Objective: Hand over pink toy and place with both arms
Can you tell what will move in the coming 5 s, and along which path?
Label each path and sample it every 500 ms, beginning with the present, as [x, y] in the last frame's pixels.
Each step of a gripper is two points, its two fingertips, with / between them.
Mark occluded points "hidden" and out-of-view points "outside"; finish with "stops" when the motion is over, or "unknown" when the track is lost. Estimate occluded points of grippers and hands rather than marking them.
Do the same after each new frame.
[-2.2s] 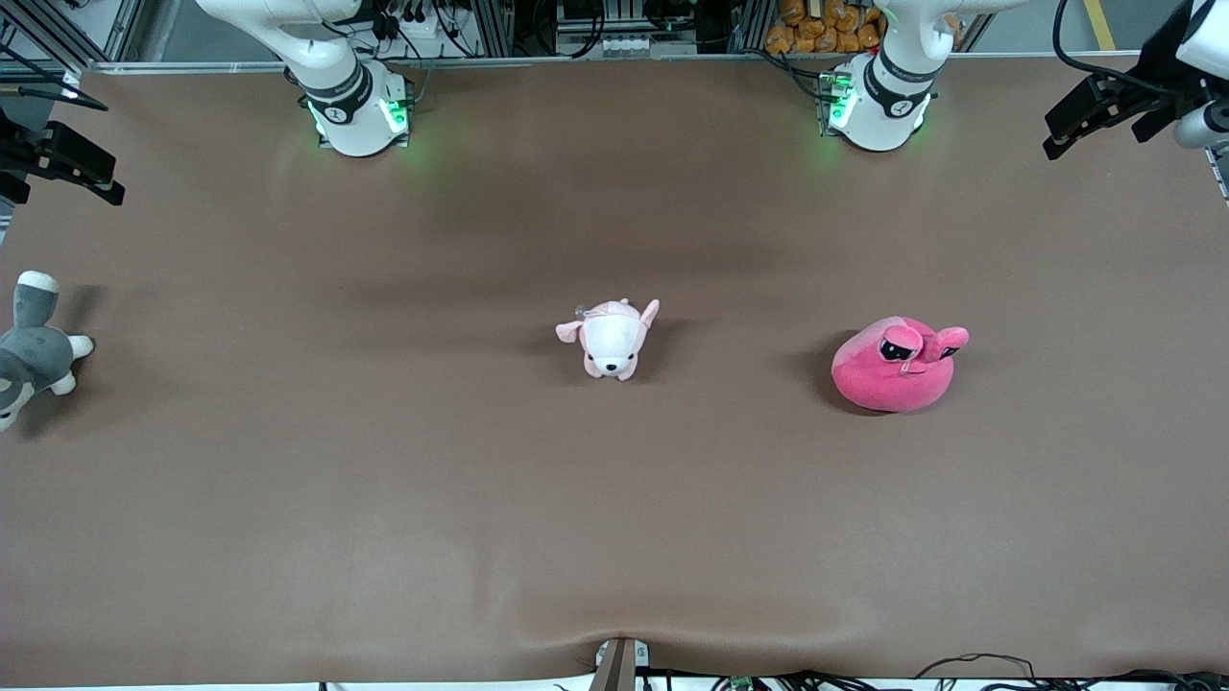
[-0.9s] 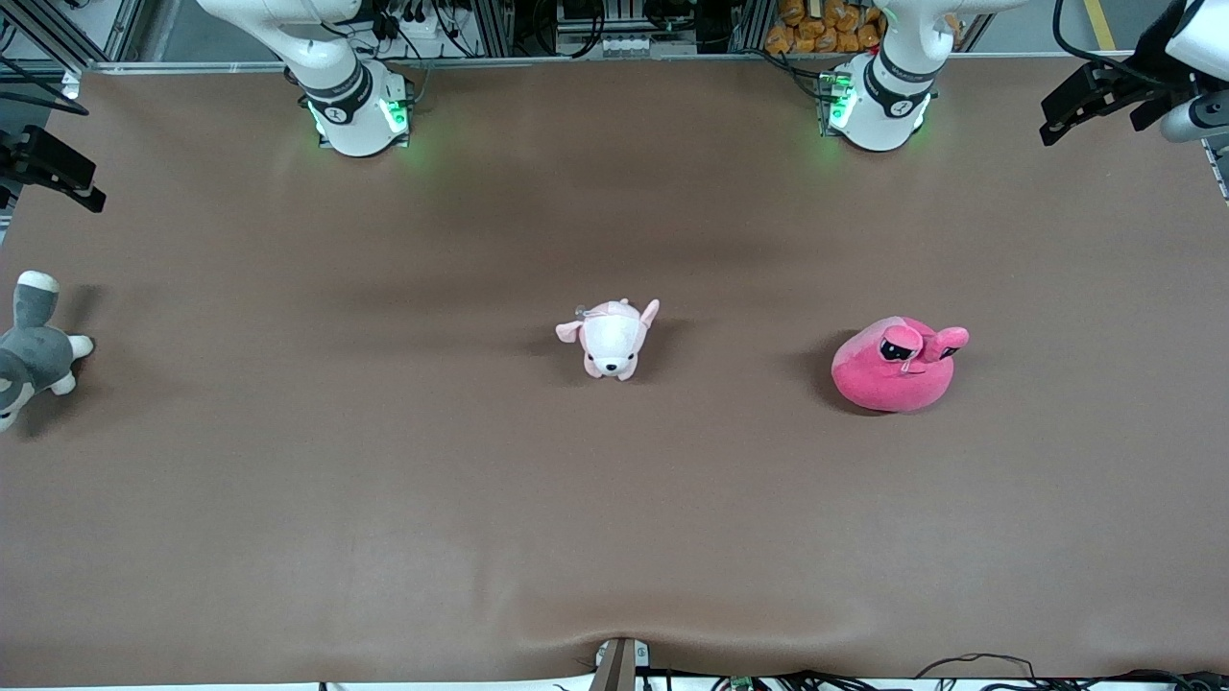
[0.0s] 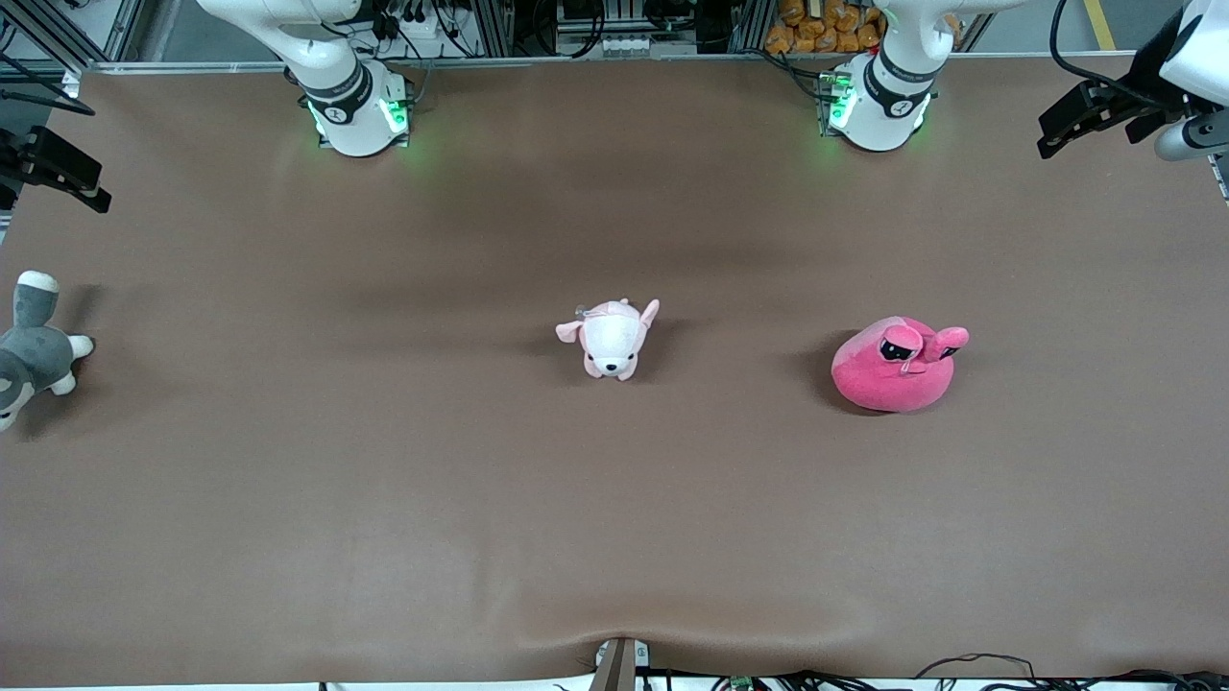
robot's left gripper: [1048, 155]/[1130, 138] [1055, 174]/[1136, 156] [1049, 208]/[1127, 191] [1049, 240]/[1125, 223] [1043, 262]/[1117, 245] [1043, 274]/[1113, 251] [1050, 283]/[1116, 257] [1058, 288]/[1117, 253] [1062, 292]/[1112, 249] [1064, 293]/[1103, 241] [1056, 289]/[1077, 227]
robot's right gripper: [14, 202]/[104, 205] [15, 203]/[105, 205] [15, 203]/[105, 205] [15, 203]/[105, 205] [15, 203]/[105, 205] [17, 212]/[105, 215] [13, 233]/[99, 238] stops

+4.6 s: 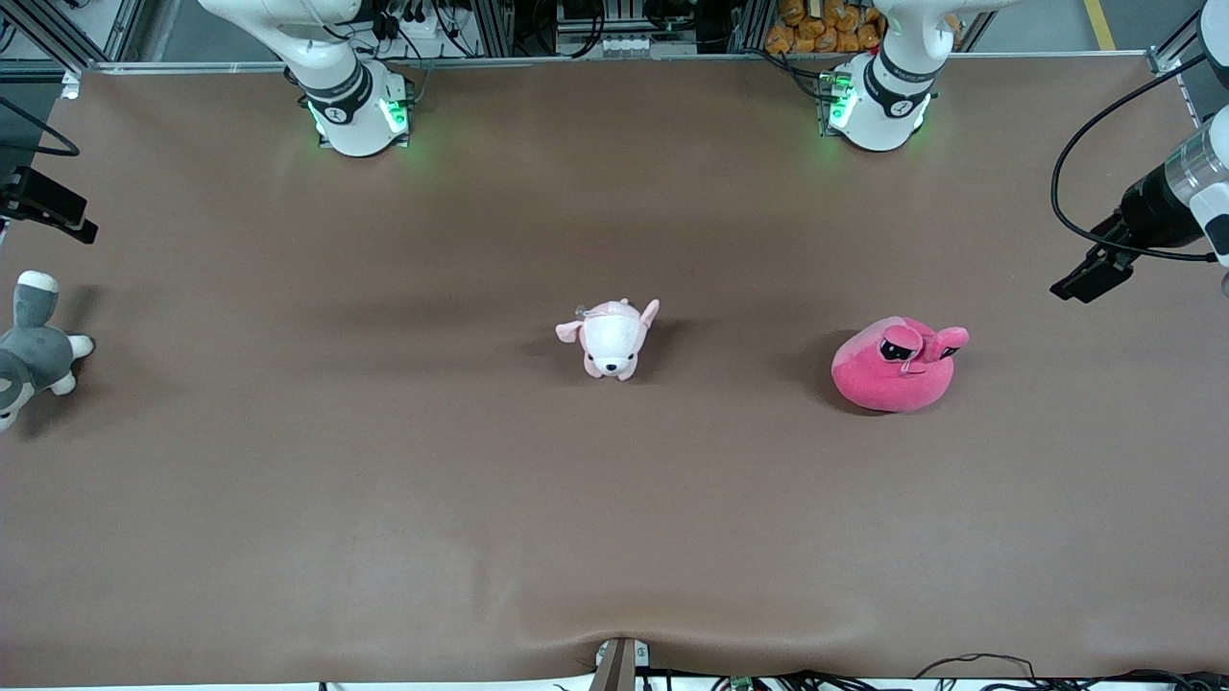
bright pink plush toy: [897, 365] [897, 365] [897, 365] [897, 365] [896, 366] [881, 366] [857, 365] [784, 352] [669, 328] [643, 326] [622, 325]
robot's left gripper: [1064, 292]/[1100, 237] [1048, 292]/[1058, 228] [1005, 333]/[992, 270] [981, 364]/[965, 306] [958, 373]/[941, 319] [935, 365]/[931, 350] [912, 354]/[910, 345] [825, 329]/[822, 320] [700, 296]/[697, 286] [613, 258]/[611, 249] [590, 266]/[588, 256]
robot's right gripper: [2, 230]/[90, 235] [7, 231]/[94, 236] [11, 231]/[97, 237] [15, 225]/[97, 238] [18, 222]/[99, 238] [26, 218]/[105, 238] [96, 215]/[156, 249] [235, 217]/[259, 277] [437, 237]/[432, 309] [551, 225]/[535, 297] [568, 242]/[559, 292]

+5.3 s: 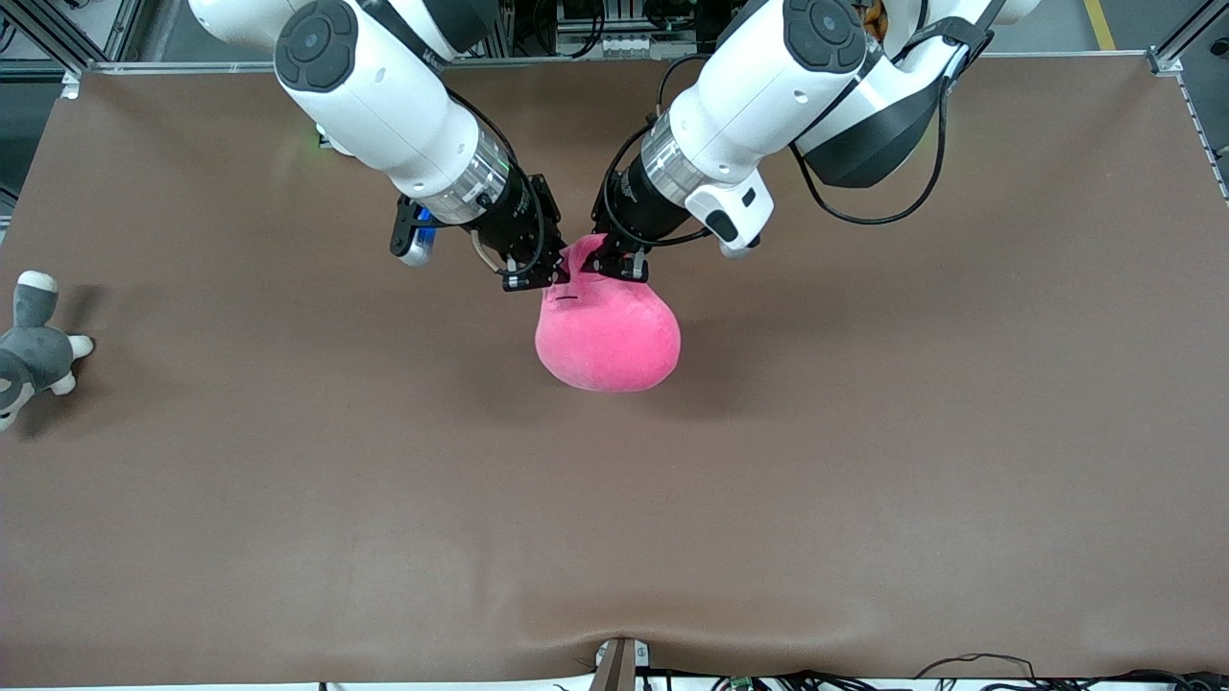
bright pink plush toy: [607, 324] [594, 330] [509, 356] [376, 365] [293, 364] [267, 346] [257, 361] [256, 366] [255, 371] stops
robot's left gripper: [587, 263]/[585, 254] [585, 263]/[583, 253] [591, 281]/[582, 229] [689, 321]/[670, 250] [813, 342]/[830, 277] [897, 345]/[947, 299] [1019, 313]/[1092, 283] [1040, 254]/[1120, 229] [1047, 230]/[1128, 203] [1051, 213]/[1133, 186] [1035, 196]/[1115, 172]
robot's right gripper: [569, 257]/[566, 280] [556, 272]/[555, 282] [493, 292]/[492, 300] [319, 318]/[320, 325] [241, 330]/[244, 336] [211, 319]/[215, 324] [207, 338]/[210, 342] [209, 367]/[225, 382] [178, 372]/[216, 412] [140, 391]/[181, 434] [75, 390]/[148, 398]

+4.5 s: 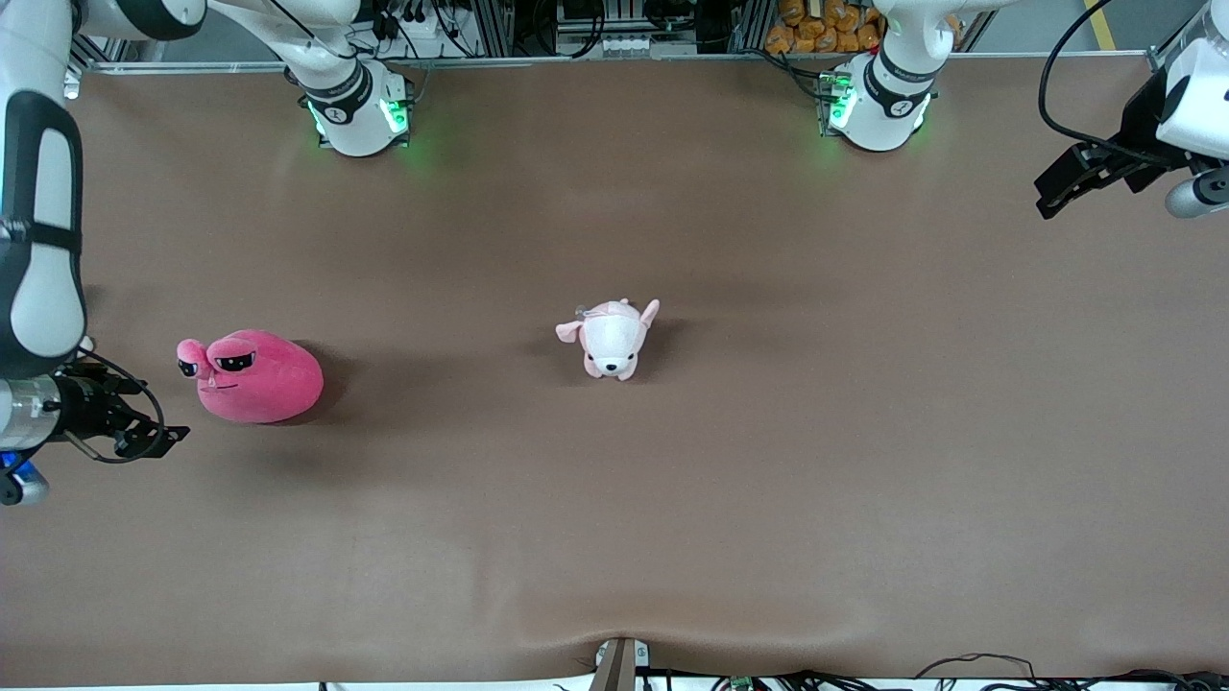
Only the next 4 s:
robot's left gripper: [1050, 214]/[1132, 187] [1038, 198]/[1118, 174] [1018, 183]/[1101, 171] [1011, 186]/[1092, 174] [1021, 188]/[1102, 176] [1025, 189]/[1107, 176] [1039, 193]/[1121, 178] [1040, 197]/[1122, 183] [1049, 184]/[1134, 173]
robot's right gripper: [141, 390]/[181, 433] [84, 394]/[155, 404] outside/[74, 256] [40, 204]/[130, 199] [21, 205]/[120, 201] [13, 220]/[109, 216] stops

